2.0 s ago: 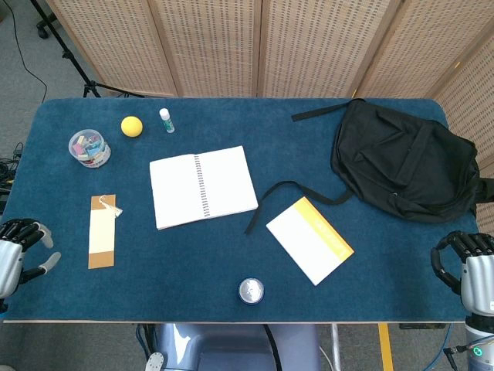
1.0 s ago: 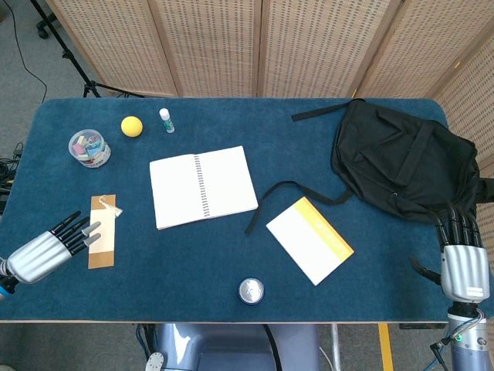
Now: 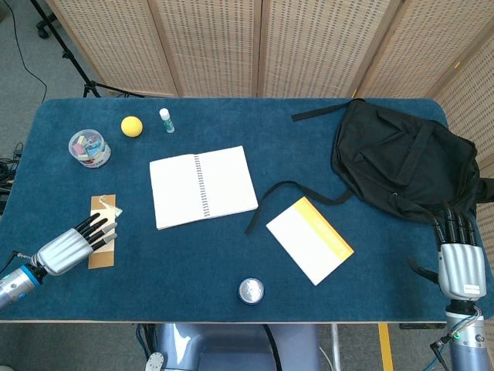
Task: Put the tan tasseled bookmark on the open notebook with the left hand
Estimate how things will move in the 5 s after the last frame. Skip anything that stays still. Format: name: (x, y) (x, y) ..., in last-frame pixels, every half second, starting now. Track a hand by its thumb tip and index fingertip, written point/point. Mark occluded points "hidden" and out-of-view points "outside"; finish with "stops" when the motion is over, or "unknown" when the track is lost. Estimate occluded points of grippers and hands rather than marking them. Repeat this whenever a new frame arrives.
tan tasseled bookmark: (102, 231) (102, 231) (102, 231) (102, 231) (102, 231) (102, 231) (102, 233) (86, 237) (83, 216) (120, 176) (189, 166)
left hand: (100, 244)/(117, 235) (102, 245)/(118, 237) (104, 246)/(120, 238) (104, 247)/(120, 239) (104, 247)/(119, 241) (103, 248)/(118, 242) (103, 250)/(117, 243) (99, 248)/(105, 247) (97, 230)/(105, 225) (135, 194)/(143, 189) (199, 186)/(207, 181)
right hand: (408, 259)/(432, 216) (410, 260)/(434, 216) (412, 261)/(436, 216) (413, 262)/(437, 216) (411, 261)/(437, 216) (411, 261)/(436, 216) (410, 260)/(435, 216) (411, 261)/(438, 216) (411, 261)/(438, 216) (412, 260)/(439, 215) (419, 257)/(448, 216)

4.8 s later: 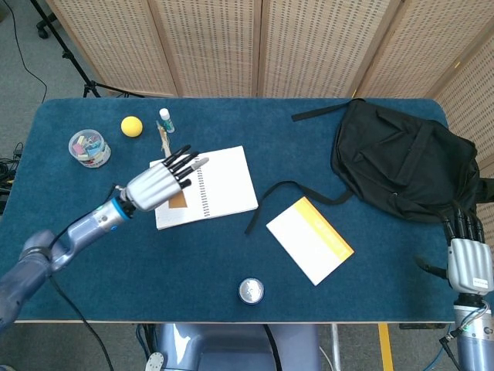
tan tasseled bookmark: (171, 167) (216, 165) (211, 175) (206, 182) (206, 182) (206, 182) (210, 180) (218, 179) (221, 180) (215, 185) (213, 182)
left hand: (182, 187)/(190, 182) (225, 185)/(233, 180) (221, 185)/(235, 175) (198, 190)/(214, 179) (184, 224)/(205, 203) (183, 219)/(201, 199) (191, 219)/(207, 199) (203, 218)/(218, 199) (207, 220)/(222, 199) (205, 223)/(216, 207) (205, 220)/(215, 206)
right hand: (415, 258)/(443, 216) (425, 255)/(455, 216) (425, 255)/(455, 216) (421, 257)/(450, 216) (421, 257)/(450, 216) (425, 257)/(455, 218) stops

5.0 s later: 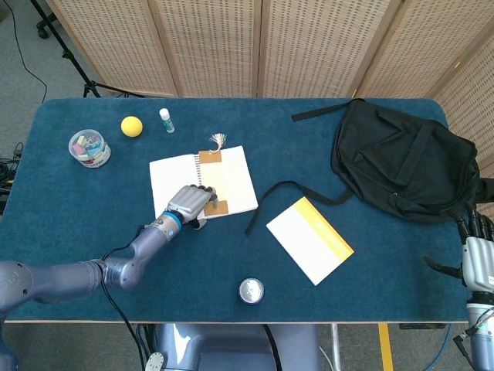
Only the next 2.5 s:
left hand: (205, 220)/(215, 206) (209, 220)/(218, 206) (211, 220)/(219, 205) (215, 220)/(222, 205) stops

